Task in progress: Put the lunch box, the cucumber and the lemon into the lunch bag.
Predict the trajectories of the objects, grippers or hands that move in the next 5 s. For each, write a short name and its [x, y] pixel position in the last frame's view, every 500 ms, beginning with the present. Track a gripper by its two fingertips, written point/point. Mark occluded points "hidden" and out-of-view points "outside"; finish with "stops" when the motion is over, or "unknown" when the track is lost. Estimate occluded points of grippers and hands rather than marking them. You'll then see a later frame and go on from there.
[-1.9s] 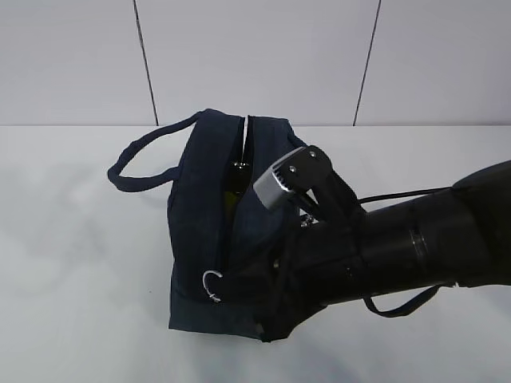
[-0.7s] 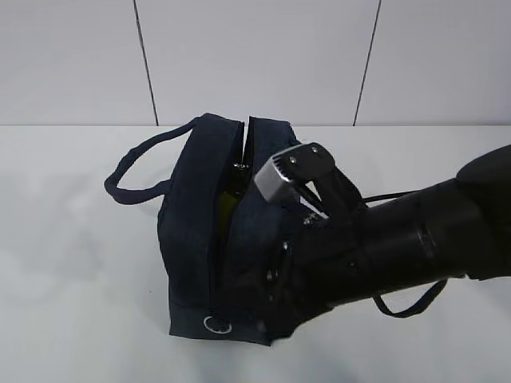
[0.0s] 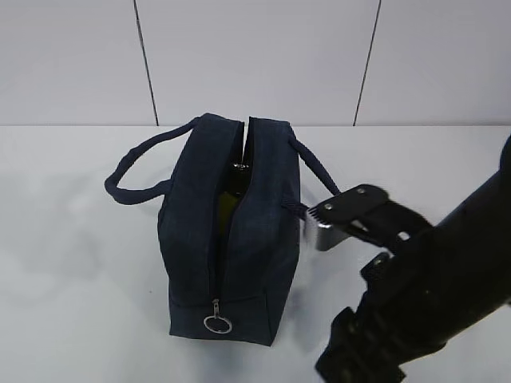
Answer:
robot's right gripper: outside/[343, 354] [376, 250]/[414, 227] [401, 264]/[434, 229] [349, 311]/[365, 261] [297, 371]/[313, 330] outside/[280, 373] [237, 377]/[255, 350] [223, 358]/[242, 336] [216, 344]/[236, 323] [210, 353]/[229, 332] [200, 336]/[220, 316]

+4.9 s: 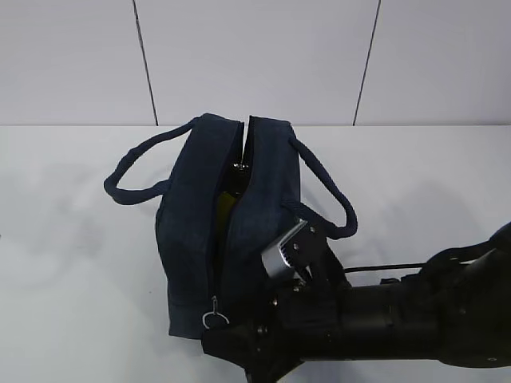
navy fabric lunch bag: [228, 228] [228, 227] [226, 227] [225, 226] [224, 226] [224, 226] [225, 226] [227, 226] [226, 224] [232, 220] [239, 219]
robot's left gripper: outside outside outside outside outside outside outside outside [22, 279]/[47, 291] [82, 276]/[107, 291] [93, 281]/[117, 296]
robot's right gripper: [203, 341]/[223, 321] [197, 342]/[216, 322] [194, 343]/[213, 323] [192, 356]/[211, 338] [179, 341]/[198, 323] [179, 334]/[191, 323] [194, 325]/[195, 325] [194, 328]/[194, 328] [192, 325]/[192, 325] [204, 313]/[205, 313] [218, 307]/[218, 307]

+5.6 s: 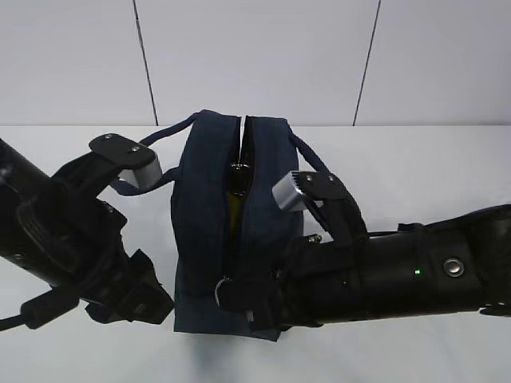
navy fabric lunch bag: [236, 223] [236, 221] [229, 218] [229, 216] [229, 216] [230, 217] [231, 216] [234, 219] [234, 220] [231, 225] [227, 234]
robot's left gripper: [145, 295]/[166, 316] [152, 290]/[173, 310] [170, 295]/[191, 317] [165, 280]/[188, 299] [162, 240]/[186, 257] [180, 228]/[195, 237] [194, 236]/[195, 237] [195, 242]/[195, 242] [192, 250]/[192, 250] [190, 254]/[191, 254] [179, 262]/[180, 262]
robot's right gripper: [219, 297]/[219, 297] [225, 257]/[225, 257] [208, 198]/[208, 198] [207, 190]/[207, 190] [209, 179]/[209, 179] [209, 179]/[209, 179] [215, 166]/[215, 166] [238, 147]/[238, 147] [231, 124]/[231, 124] [224, 108]/[224, 108] [241, 103]/[241, 103]

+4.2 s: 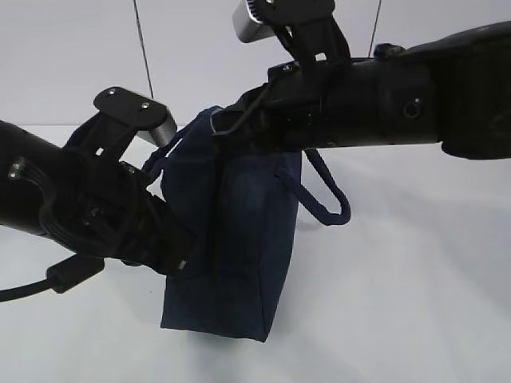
navy fabric lunch bag: [232, 221] [229, 229] [225, 238] [223, 243] [222, 243] [221, 242] [220, 244] [219, 249] [218, 251] [216, 252] [213, 252]
robot's left gripper: [192, 251]/[192, 251] [185, 251]/[185, 252] [176, 269]/[177, 269] [171, 280]/[172, 280] [168, 286]/[168, 286] [168, 286]/[168, 286] [166, 292]/[166, 292] [165, 295]/[165, 295] [164, 299]/[164, 299] [160, 307]/[166, 314] [136, 303]/[156, 327]
robot's right gripper: [224, 116]/[224, 116] [226, 109]/[226, 109] [254, 100]/[254, 100] [245, 97]/[245, 97] [258, 97]/[258, 97] [256, 93]/[256, 93] [255, 106]/[255, 106] [256, 126]/[256, 126] [253, 128]/[257, 128] [244, 101]/[268, 105] [224, 60]/[249, 62]

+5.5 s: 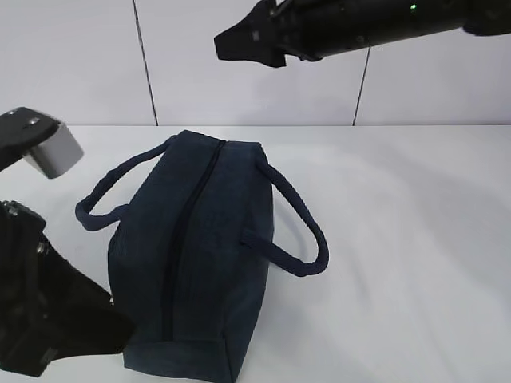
navy fabric lunch bag: [194, 253] [194, 253] [194, 253] [193, 253] [192, 253] [192, 253] [182, 253] [165, 233] [178, 226] [182, 226] [182, 226]
robot's left gripper: [104, 315]/[124, 341] [95, 332]/[112, 357] [41, 197]/[69, 204] [121, 149]/[146, 154] [164, 174]/[187, 178] [168, 174]/[185, 179] [185, 193]/[187, 194] [181, 167]/[181, 167] [201, 166]/[201, 169] [205, 145]/[213, 173] [190, 138]/[205, 158]
robot's right gripper: [223, 43]/[244, 39] [235, 9]/[252, 7] [229, 20]/[243, 19] [309, 10]/[316, 12] [331, 6]/[337, 9] [336, 12]/outside outside outside outside outside [369, 0]/outside

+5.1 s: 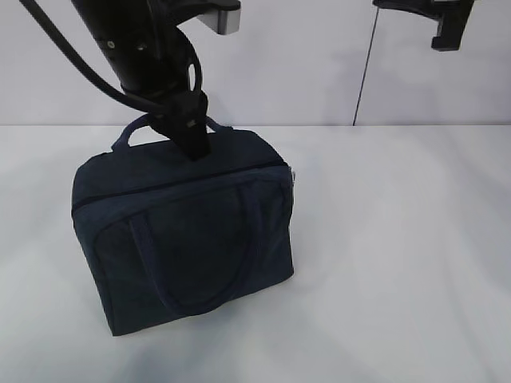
robot's left gripper: [190, 139]/[204, 157] [185, 138]/[198, 156] [190, 140]/[203, 157] [199, 143]/[213, 158] [204, 144]/[218, 158] [210, 146]/[225, 158] [190, 128]/[210, 137] [149, 155]/[173, 164] [99, 172]/[124, 182] [91, 190]/[117, 200] [124, 183]/[160, 203]
robot's right gripper: outside [425, 31]/outside [442, 103]/[451, 75] [440, 129]/[459, 106] [453, 182]/[473, 160] [454, 234]/[477, 214] [427, 205]/[448, 195] [393, 191]/[413, 184] [357, 177]/[377, 175] [342, 132]/[361, 137] [347, 138]/[365, 142]

